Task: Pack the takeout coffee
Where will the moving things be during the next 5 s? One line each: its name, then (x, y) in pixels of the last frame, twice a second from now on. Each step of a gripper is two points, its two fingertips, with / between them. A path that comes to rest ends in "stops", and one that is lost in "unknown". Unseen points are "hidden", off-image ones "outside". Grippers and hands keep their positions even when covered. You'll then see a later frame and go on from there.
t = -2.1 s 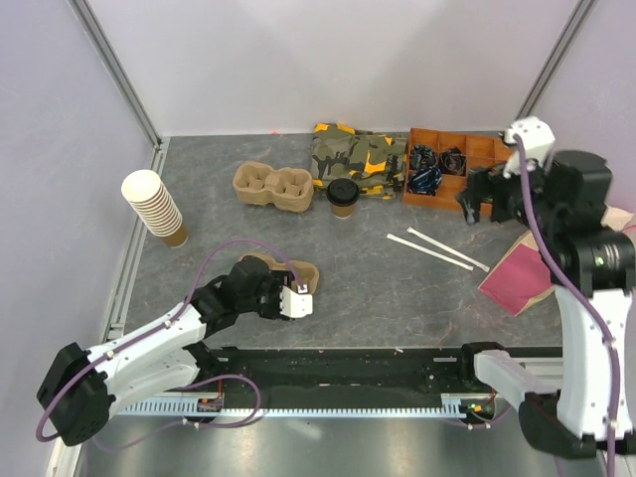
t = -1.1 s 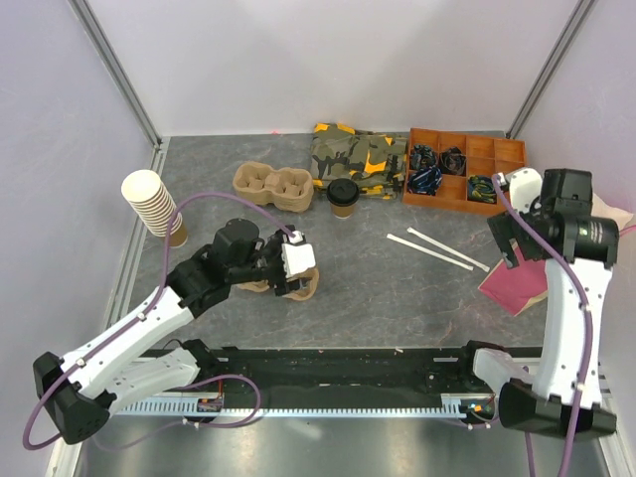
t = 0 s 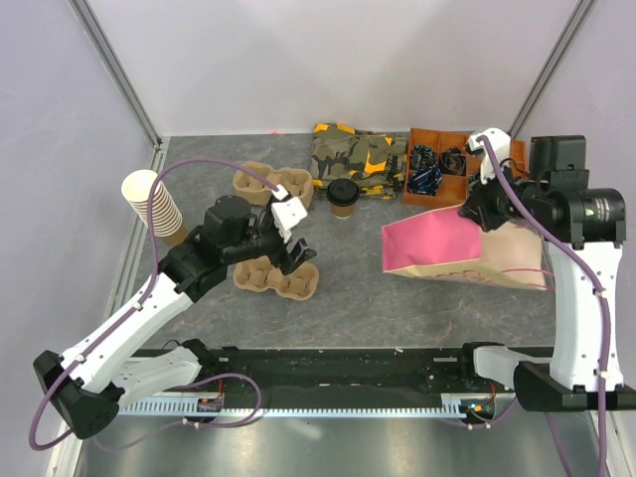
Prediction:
pink and tan paper bag: (463, 248) (425, 248) (414, 241) (413, 241) (412, 241) (410, 241) (408, 241) (403, 243) stops
robot's left gripper: (301, 224)/(316, 252) (303, 222)/(320, 243) (305, 224)/(323, 241) (298, 219)/(320, 235) (288, 218)/(310, 231) (262, 232)/(285, 238) (224, 256)/(248, 250) (223, 272)/(241, 266) (235, 281)/(243, 278) (239, 279)/(242, 278) (240, 279)/(242, 278)
robot's right gripper: (460, 211)/(460, 211) (401, 223)/(402, 222) (377, 205)/(393, 197) (448, 184)/(477, 176) (456, 213)/(479, 210) (460, 215)/(460, 215) (455, 213)/(455, 213) (449, 215)/(449, 215) (443, 216)/(443, 216) (445, 220)/(452, 218) (451, 230)/(451, 230)

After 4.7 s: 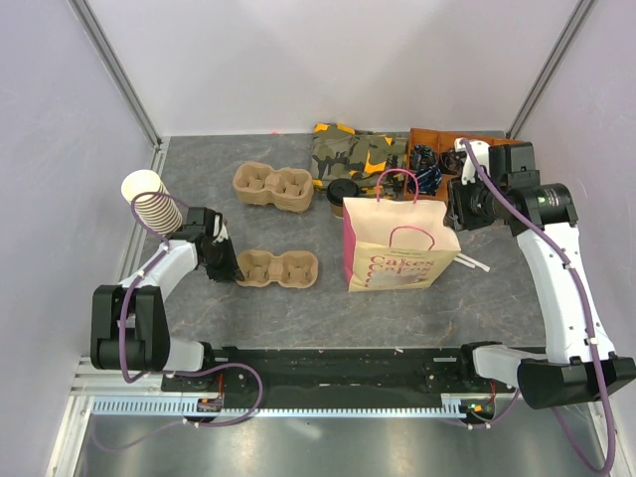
brown pulp cup carrier: (277, 269) (277, 268) (276, 266) (277, 254) (278, 241) (280, 241) (283, 301) stops
pink and tan paper bag: (399, 244) (403, 246) (400, 246) (399, 252) (398, 258) (396, 264) (386, 267) (384, 269) stops
robot's left gripper: (239, 279)/(242, 278) (240, 277)/(242, 276) (233, 273)/(250, 268) (239, 272)/(246, 270) (243, 246)/(243, 246) (241, 225)/(241, 226) (259, 272)/(260, 273) (262, 256)/(268, 265) (257, 269)/(265, 276) stops
robot's right gripper: (445, 222)/(457, 219) (450, 230)/(450, 230) (446, 229)/(446, 229) (442, 229)/(442, 229) (434, 221)/(434, 221) (414, 216)/(414, 216) (404, 222)/(404, 222) stops

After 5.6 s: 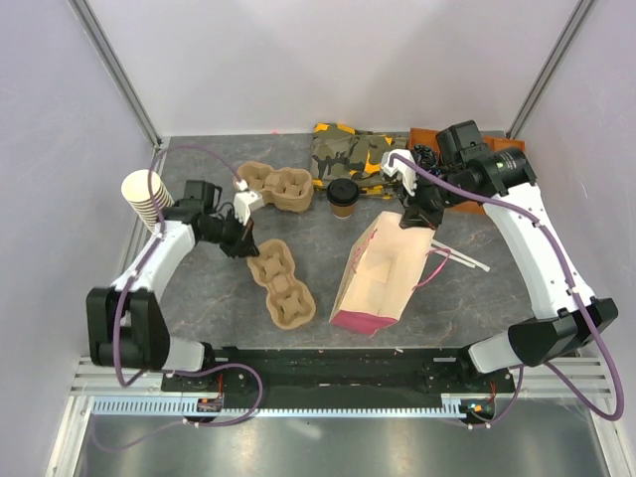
brown pulp cup carrier: (281, 284) (258, 206) (255, 167) (279, 162) (333, 191) (346, 219) (346, 208) (345, 194) (338, 200) (337, 214) (339, 219)
pink and tan paper bag: (383, 272) (378, 269) (362, 267) (353, 265) (348, 266) (333, 259) (334, 262) (336, 265) (333, 264) stops
robot's left gripper: (258, 253)/(258, 253) (225, 165)/(225, 165) (211, 122)/(211, 122) (230, 117)/(230, 117) (302, 146)/(302, 146) (334, 183)/(334, 183) (326, 157)/(326, 157) (329, 160)/(329, 160) (315, 173)/(315, 173) (332, 189)/(332, 189) (334, 192)/(334, 192)
robot's right gripper: (400, 225)/(400, 225) (389, 220)/(389, 220) (371, 222)/(371, 222) (364, 214)/(364, 214) stops

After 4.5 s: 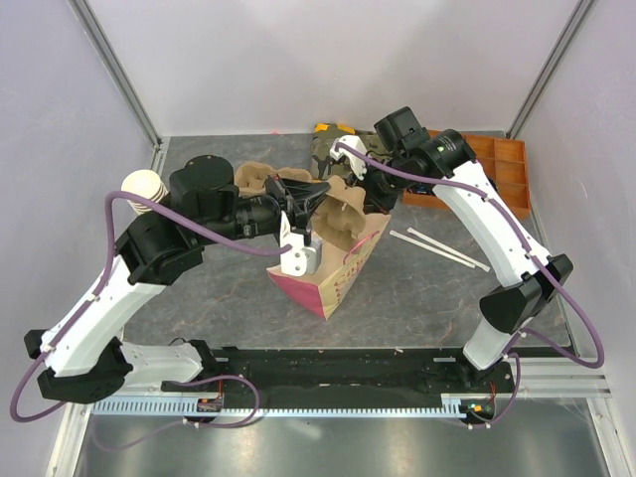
brown pulp cup carrier: (337, 214) (339, 217) (335, 238) (326, 267) (320, 276) (319, 282) (321, 285) (327, 283) (336, 280) (338, 286) (340, 289)
pink and tan paper bag: (330, 261) (331, 261) (331, 261) (328, 262) (324, 268) (322, 278) (323, 284) (326, 285) (343, 277) (340, 284) (341, 288)
robot's left gripper: (331, 189)/(331, 189) (334, 191)/(334, 191) (327, 215)/(327, 215) (329, 233)/(329, 233) (328, 249)/(328, 249) (331, 260)/(330, 261) (334, 254)/(329, 271) (334, 234)/(331, 262) (292, 211)/(306, 247) (300, 214)/(307, 235) (353, 250)/(354, 254)
robot's right gripper: (361, 211)/(361, 211) (361, 211)/(361, 211) (359, 214)/(359, 214) (353, 216)/(353, 216) (351, 223)/(351, 223) (350, 231)/(350, 231) (351, 238)/(351, 238) (354, 237)/(354, 237) (362, 230)/(362, 230) (365, 242)/(365, 242) (382, 239)/(382, 239)

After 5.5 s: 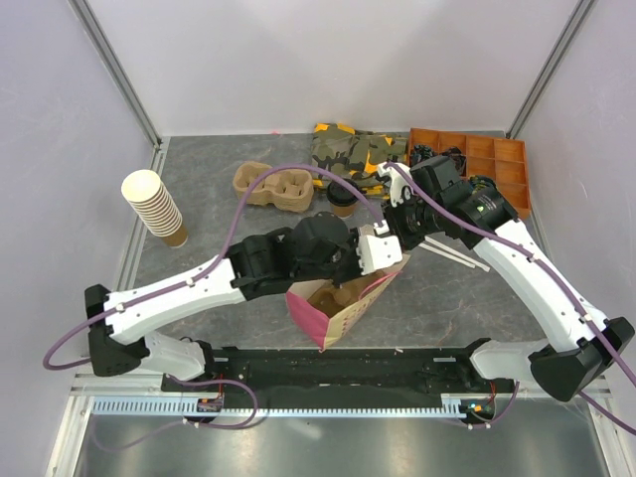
brown pulp cup carrier: (342, 290) (343, 292) (343, 292) (344, 292) (345, 291) (347, 292) (353, 286) (362, 272) (373, 273) (377, 295) (380, 303)
pink and tan paper bag: (346, 288) (348, 289) (348, 289) (349, 289) (349, 285) (347, 291) (355, 284) (368, 267) (380, 279) (381, 287) (383, 292)
robot's left gripper: (370, 261)/(370, 261) (360, 276)/(360, 276) (359, 278)/(359, 278) (351, 285)/(351, 285) (344, 290)/(344, 290) (356, 279)/(358, 282) (371, 250)/(376, 258) (342, 192)/(361, 217) (266, 160)/(292, 168) (266, 174)/(294, 184) (328, 164)/(349, 183)
robot's right gripper: (381, 245)/(381, 245) (380, 249)/(380, 249) (380, 249)/(380, 249) (381, 247)/(381, 247) (382, 247)/(382, 247) (389, 238)/(389, 238) (395, 238)/(395, 238) (409, 225)/(409, 225) (402, 230)/(402, 230) (399, 237)/(399, 237) (406, 248)/(406, 248)

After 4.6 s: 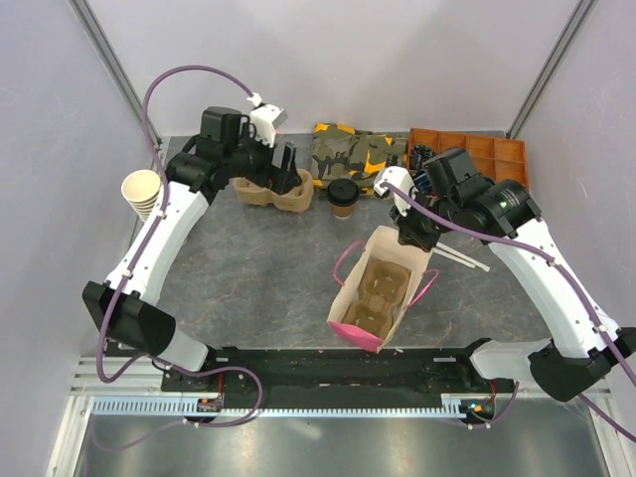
coffee cup with black lid: (343, 198) (343, 198) (343, 198) (343, 198) (343, 198) (343, 198) (345, 197) (342, 203) (328, 193) (317, 182) (302, 174)
robot's left gripper: (276, 167)/(302, 182) (331, 162)/(352, 182) (340, 167)/(359, 186) (340, 175)/(359, 194) (340, 178)/(358, 197) (339, 182)/(356, 200) (342, 181)/(356, 199) (342, 184)/(355, 201) (325, 173)/(339, 192) (304, 165)/(321, 183) (283, 150)/(300, 175)
robot's right gripper: (400, 240)/(400, 240) (408, 250)/(408, 250) (416, 253)/(416, 253) (414, 253)/(414, 253) (414, 252)/(414, 252) (414, 252)/(414, 252) (413, 251)/(413, 251) (413, 251)/(413, 251) (410, 245)/(410, 245) (395, 236)/(395, 236) (392, 236)/(392, 236)

